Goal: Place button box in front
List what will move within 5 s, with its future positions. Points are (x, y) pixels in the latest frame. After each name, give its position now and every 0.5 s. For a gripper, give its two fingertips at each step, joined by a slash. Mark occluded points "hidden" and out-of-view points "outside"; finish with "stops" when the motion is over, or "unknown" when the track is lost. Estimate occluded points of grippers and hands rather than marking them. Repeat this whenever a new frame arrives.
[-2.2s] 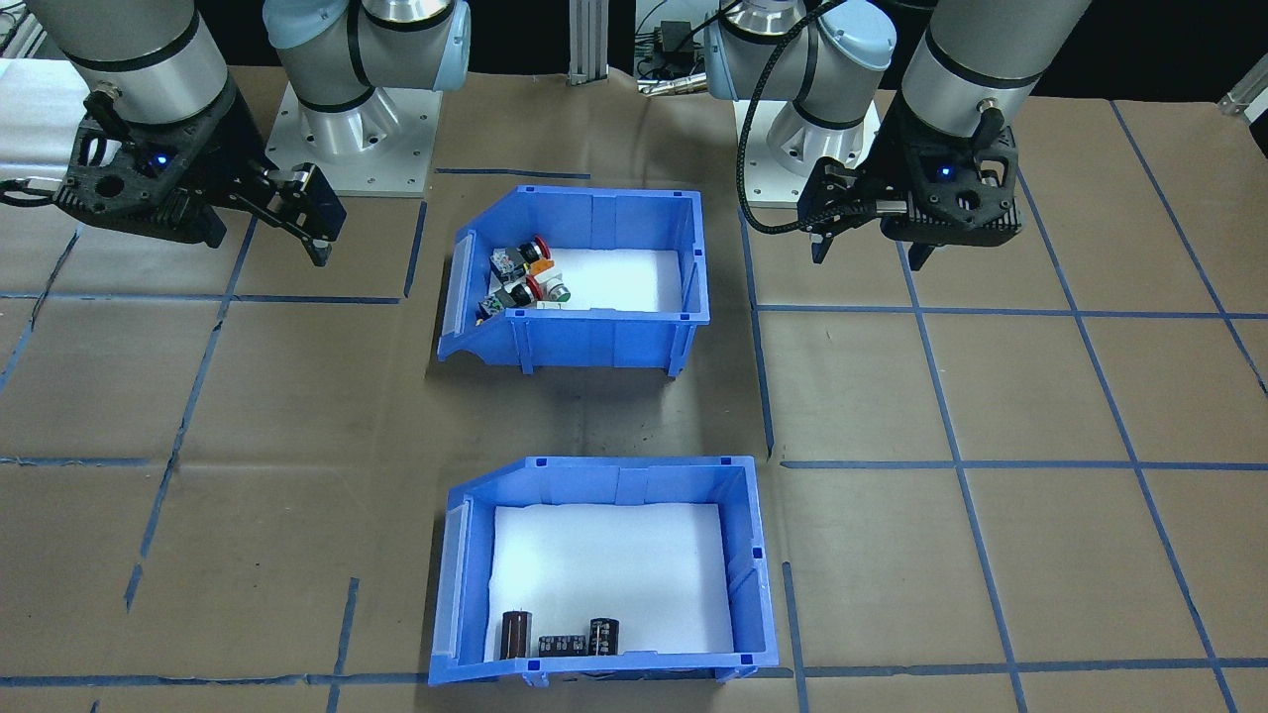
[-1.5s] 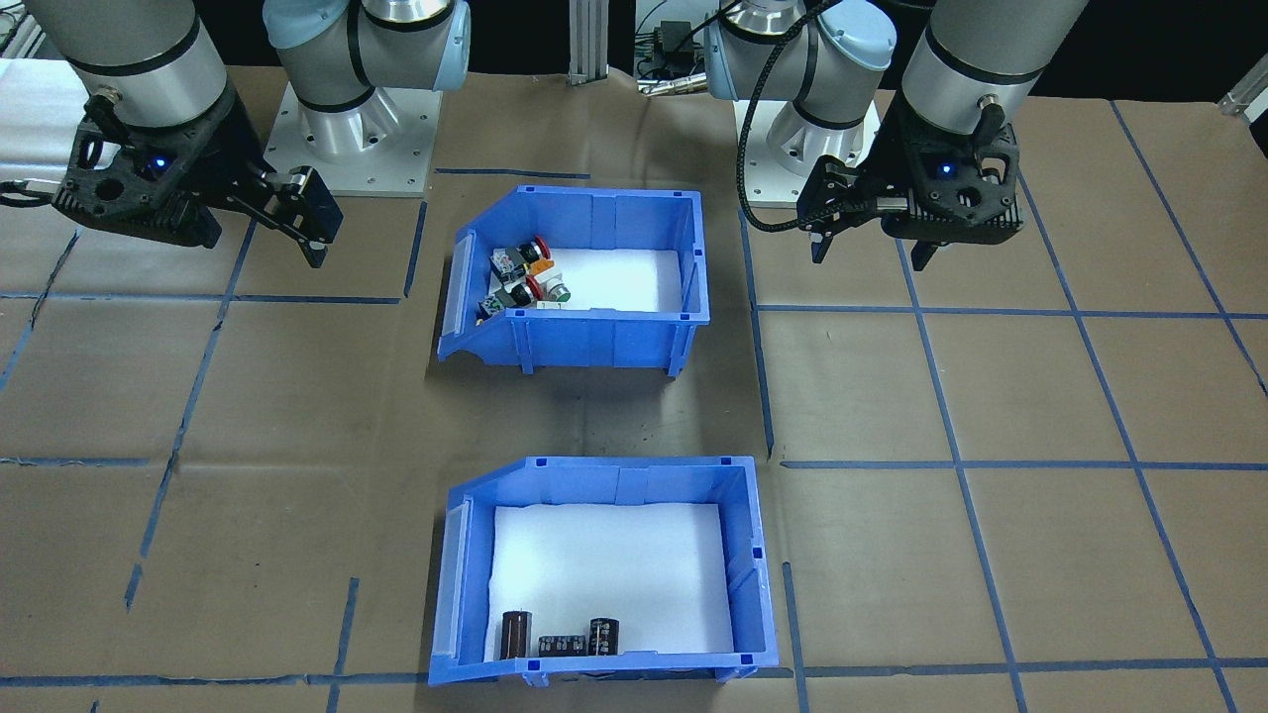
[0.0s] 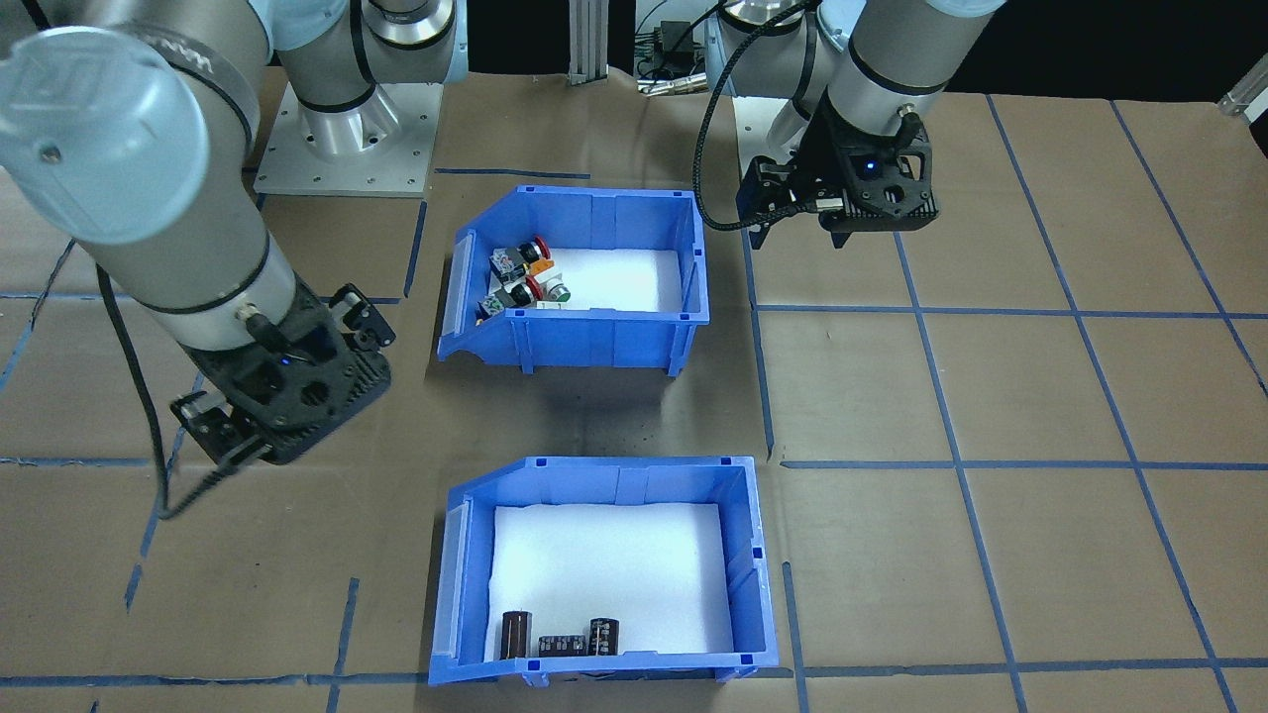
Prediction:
blue bin with push buttons: (578, 279) (578, 279) (578, 279) (578, 279) (578, 279) (576, 283) (573, 287) (574, 296) (601, 337) (615, 385) (576, 462)
blue bin with black capacitors: (604, 570) (604, 570) (604, 570) (604, 570) (604, 570) (574, 588) (540, 608) (487, 624) (305, 605) (157, 583) (147, 543)
left gripper: (368, 380)/(258, 456) (481, 425)/(412, 491) (593, 470)/(566, 526) (643, 496)/(638, 542) (639, 504)/(634, 541) (610, 521)/(607, 550) (579, 540)/(576, 561) (524, 553)/(522, 567) (304, 524)/(300, 537) (125, 493)/(119, 505) (116, 452)/(110, 463)
right gripper: (755, 248)/(838, 248) (716, 223)/(772, 212) (678, 198)/(705, 176) (649, 192)/(661, 166) (629, 204)/(637, 180) (623, 217)/(629, 197) (619, 229)/(623, 213) (618, 244)/(620, 232) (633, 276)/(635, 266) (641, 317)/(644, 307) (618, 390)/(623, 380)

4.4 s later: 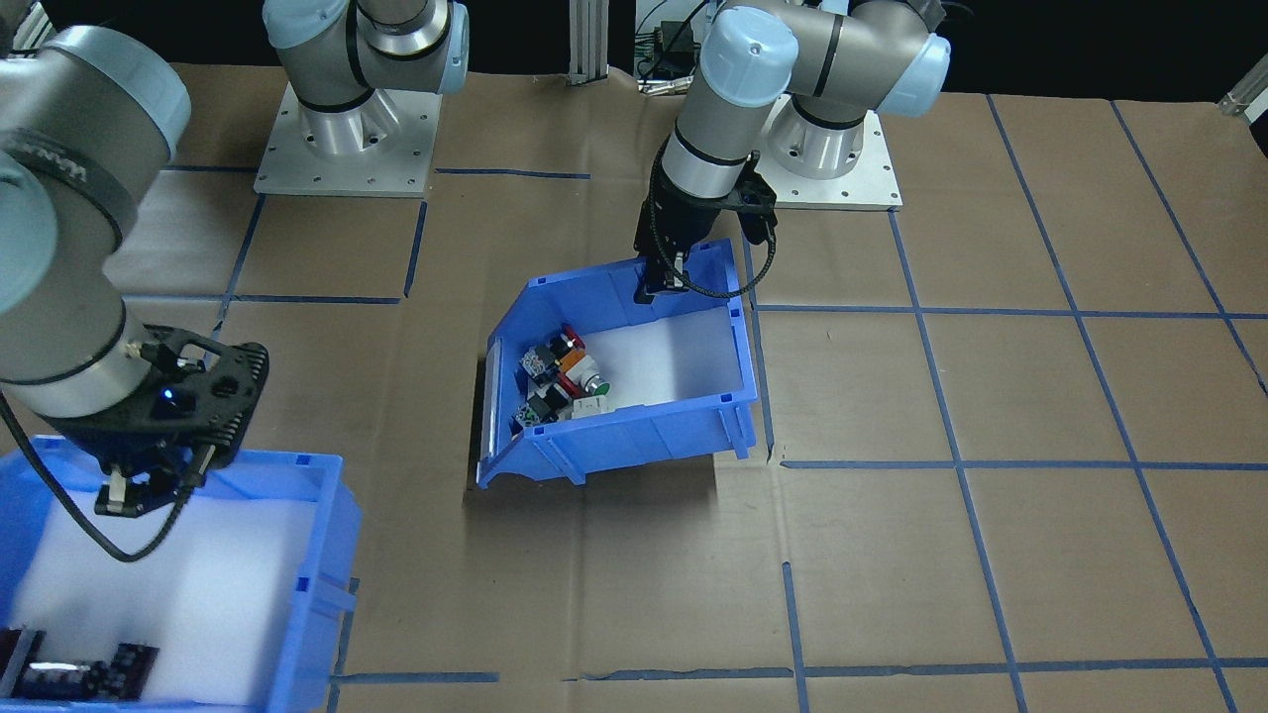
blue bin with push buttons: (622, 370) (584, 447) (545, 524) (532, 565) (543, 574) (553, 582) stops
blue bin with black capacitors: (158, 590) (149, 550) (139, 510) (135, 488) (136, 483) (139, 475) (191, 420) (244, 365) (331, 337) (424, 313) (472, 301)
left gripper: (127, 501)/(121, 513) (118, 460)/(112, 471) (109, 419)/(103, 430) (106, 397)/(100, 407) (109, 390)/(103, 400) (114, 382)/(108, 392) (179, 332)/(174, 342) (244, 283)/(240, 293) (344, 255)/(341, 265) (451, 232)/(449, 242) (497, 223)/(496, 233)
right gripper: (646, 303)/(648, 293) (623, 376)/(627, 366) (600, 449)/(606, 439) (590, 488)/(598, 475) (593, 497)/(602, 479) (598, 503)/(610, 482) (633, 467)/(699, 453) (668, 431)/(789, 424) (734, 359)/(851, 358) (806, 280)/(909, 285) (808, 252)/(908, 259)

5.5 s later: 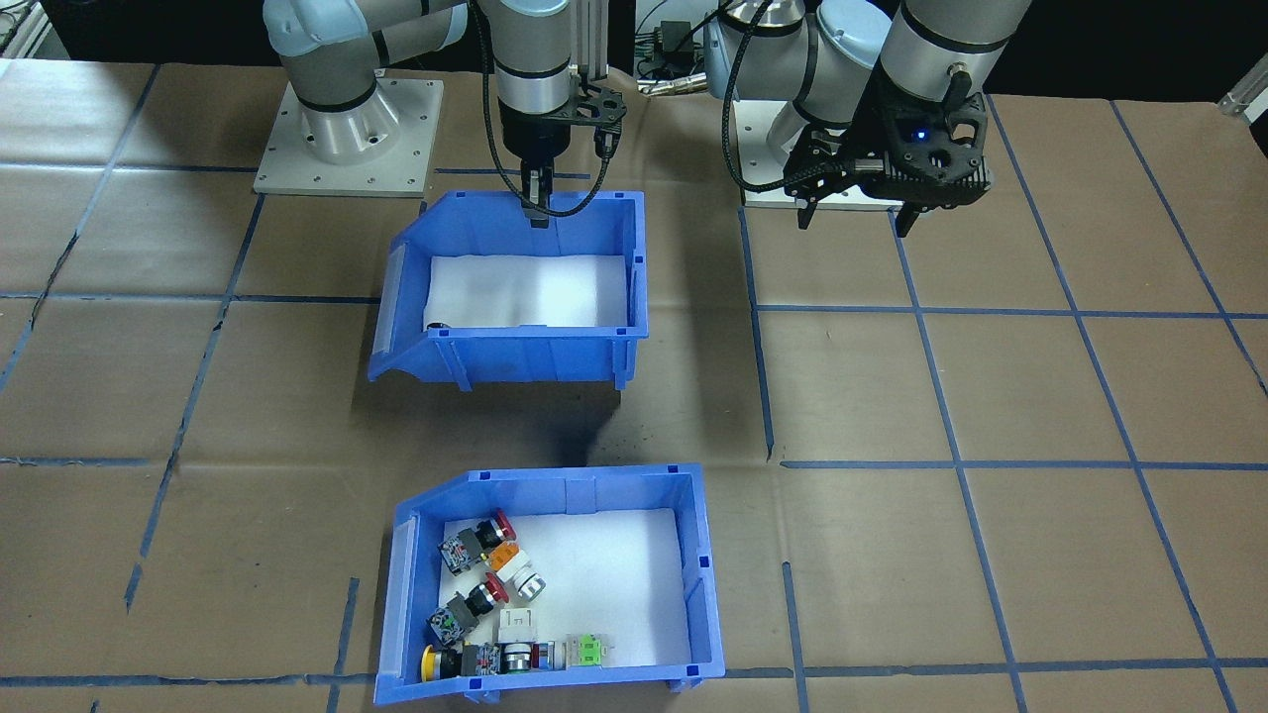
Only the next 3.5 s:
left gripper: (539, 216)/(539, 226) (539, 206)/(538, 226) (534, 198)/(529, 228) (464, 224)/(417, 252) (395, 251)/(305, 276) (360, 271)/(252, 287) (349, 286)/(240, 290) (339, 299)/(230, 293)

